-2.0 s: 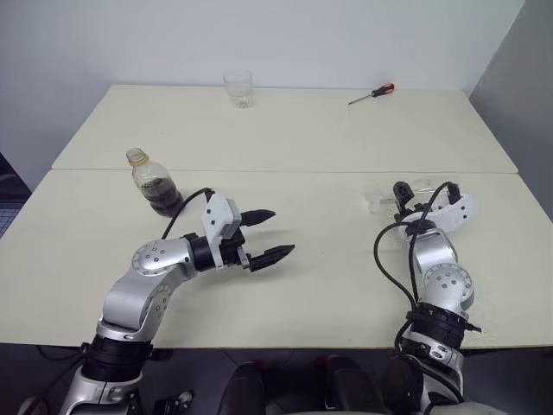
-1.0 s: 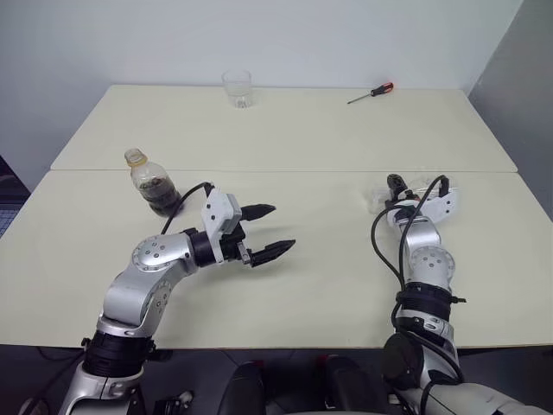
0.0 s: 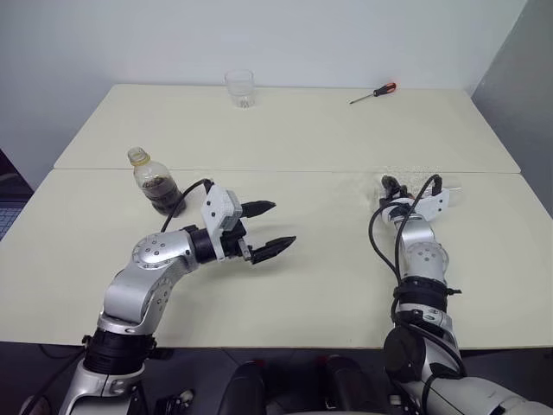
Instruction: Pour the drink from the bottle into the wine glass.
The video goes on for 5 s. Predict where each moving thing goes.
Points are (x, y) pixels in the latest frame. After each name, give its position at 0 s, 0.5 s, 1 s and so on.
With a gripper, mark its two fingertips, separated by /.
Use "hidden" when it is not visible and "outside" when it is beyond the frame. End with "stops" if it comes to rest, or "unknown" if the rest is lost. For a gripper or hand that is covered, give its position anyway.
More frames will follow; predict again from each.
clear wine glass: (416, 192) (401, 159) (308, 147) (287, 165) (291, 172) (295, 179) stops
left gripper: (276, 204)/(296, 237) (276, 214)/(297, 246) (241, 229)/(269, 253) (218, 236)/(251, 254) (200, 238)/(238, 253) (195, 234)/(233, 248) (167, 230)/(209, 236) (143, 219)/(188, 219) (129, 192)/(177, 200) (123, 185)/(172, 195) (131, 181)/(177, 184)
right gripper: (385, 180)/(391, 194) (367, 173)/(373, 179) (295, 173)/(303, 172) (279, 188)/(289, 186) (279, 193)/(294, 190) (277, 212)/(307, 197) (308, 241)/(335, 214) (330, 265)/(355, 228) (321, 263)/(347, 224) (321, 259)/(346, 220) (322, 254)/(347, 217)

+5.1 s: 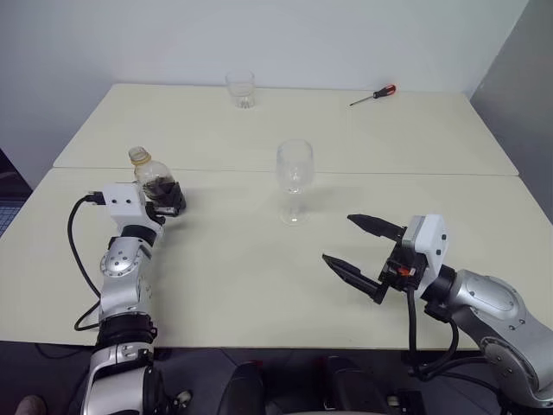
plastic drink bottle: (157, 184) (157, 184) (158, 183) (157, 183) (202, 153) (238, 135) (258, 136) (252, 132) (250, 124) (246, 118) (242, 111)
left gripper: (133, 181)/(178, 182) (139, 172)/(183, 172) (143, 174)/(175, 174) (143, 174)/(174, 174) (191, 147)/(224, 155) (229, 126)/(258, 142) (253, 122)/(276, 147) (252, 118)/(269, 144) (252, 106)/(263, 137) (252, 99)/(256, 131) (251, 92)/(249, 126)
right gripper: (322, 253)/(347, 216) (323, 250)/(348, 213) (323, 249)/(349, 213) (323, 248)/(349, 212) (322, 223)/(350, 191) (320, 194)/(351, 165) (320, 165)/(354, 141) (319, 167)/(353, 144) (315, 169)/(349, 144) stops

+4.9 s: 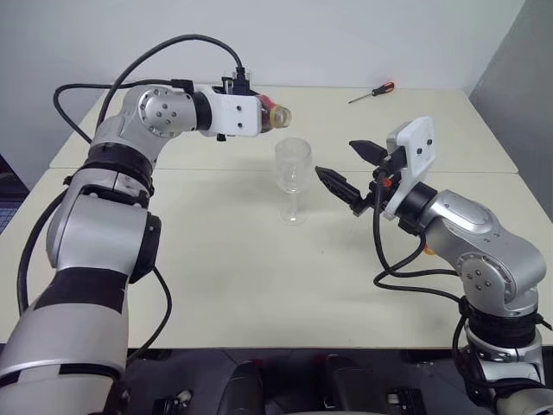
plastic drink bottle: (243, 112) (241, 107) (239, 105) (241, 102) (241, 97) (242, 93) (243, 92) (243, 91) (245, 98) (249, 115) (244, 124)
left gripper: (251, 93)/(250, 126) (251, 89)/(244, 123) (252, 90)/(239, 121) (254, 87)/(240, 118) (255, 82)/(240, 113) (256, 78)/(239, 108) (257, 77)/(240, 108) (258, 76)/(240, 106) (258, 82)/(243, 113) (257, 97)/(254, 130) (242, 109)/(257, 135)
right gripper: (314, 167)/(349, 143) (314, 167)/(347, 143) (312, 169)/(346, 144) (312, 169)/(345, 145) (312, 170)/(345, 146) (312, 171)/(345, 147) (312, 171)/(345, 147) (313, 170)/(345, 146) (313, 170)/(346, 146) (313, 171)/(346, 146) (312, 185)/(343, 159)

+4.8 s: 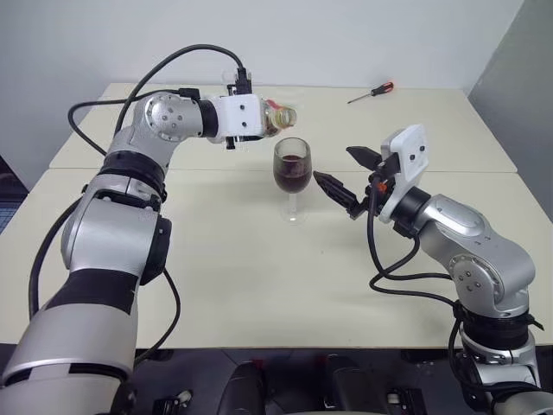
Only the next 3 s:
plastic drink bottle: (252, 122) (232, 126) (190, 153) (169, 176) (169, 182) stops
left gripper: (254, 105)/(263, 137) (224, 116)/(249, 132) (177, 145)/(209, 150) (156, 166)/(187, 169) (153, 168)/(190, 172) (147, 179)/(189, 186) (145, 205)/(183, 213)
right gripper: (313, 171)/(346, 148) (311, 206)/(339, 177) (313, 243)/(338, 206) (315, 257)/(338, 216) (315, 254)/(339, 214) (320, 257)/(344, 219) (337, 271)/(363, 236)

